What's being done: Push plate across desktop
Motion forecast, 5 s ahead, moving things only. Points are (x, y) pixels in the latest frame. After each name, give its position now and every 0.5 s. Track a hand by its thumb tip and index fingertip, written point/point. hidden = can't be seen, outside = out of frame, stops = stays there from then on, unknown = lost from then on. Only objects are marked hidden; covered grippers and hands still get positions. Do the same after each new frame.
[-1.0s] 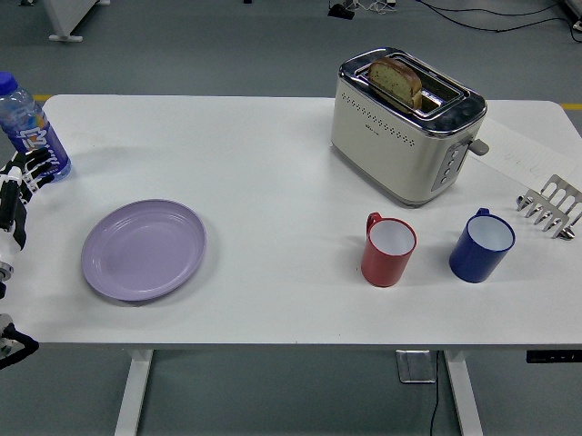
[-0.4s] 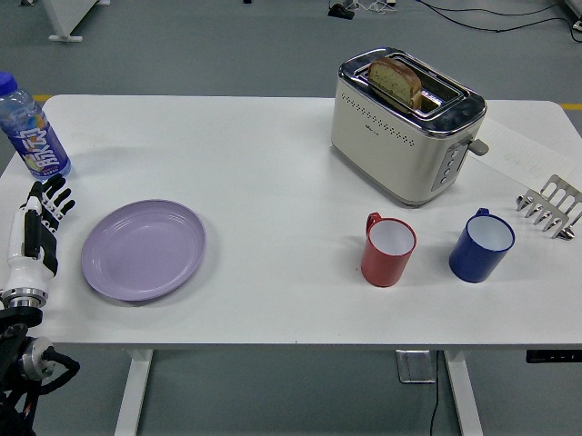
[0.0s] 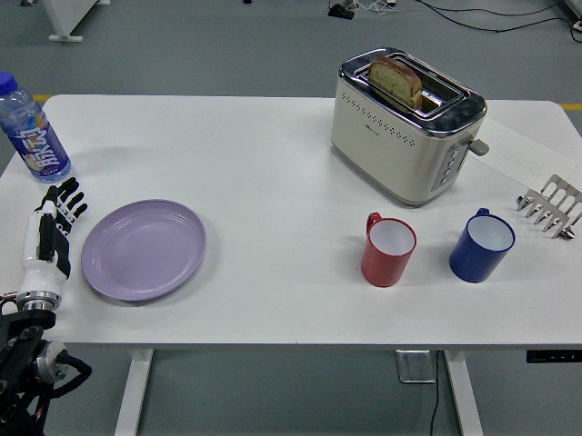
purple plate: (144, 250) (144, 250) (152, 248) (161, 247) (172, 246) (183, 245) (195, 248) (200, 248) (207, 249) (213, 252) (218, 253)
black and white robot hand: (53, 187)/(74, 178) (67, 194)/(87, 185) (78, 190)/(97, 181) (89, 191)/(108, 183) (102, 194)/(120, 186) (114, 191)/(131, 182) (128, 194)/(145, 185) (134, 193)/(151, 183) (141, 196)/(159, 186) (148, 196)/(166, 187) (155, 198)/(173, 189)

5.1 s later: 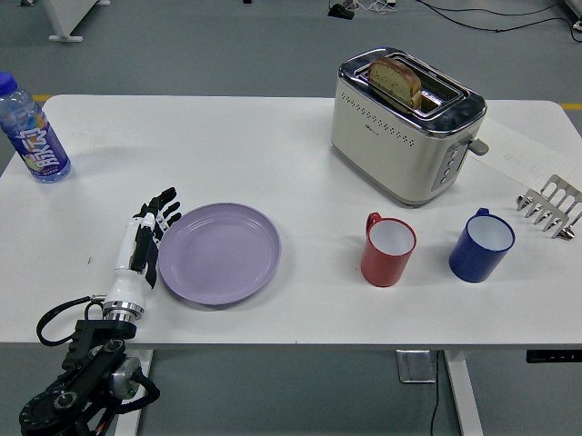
purple plate: (219, 253) (231, 258) stops
black and white robot hand: (156, 198)/(174, 189) (169, 202)/(187, 193) (177, 196)/(196, 186) (166, 182)/(185, 170) (95, 147)/(122, 142) (41, 131)/(66, 128) (7, 124)/(22, 118) (0, 120)/(10, 114) (0, 118)/(13, 111) stops

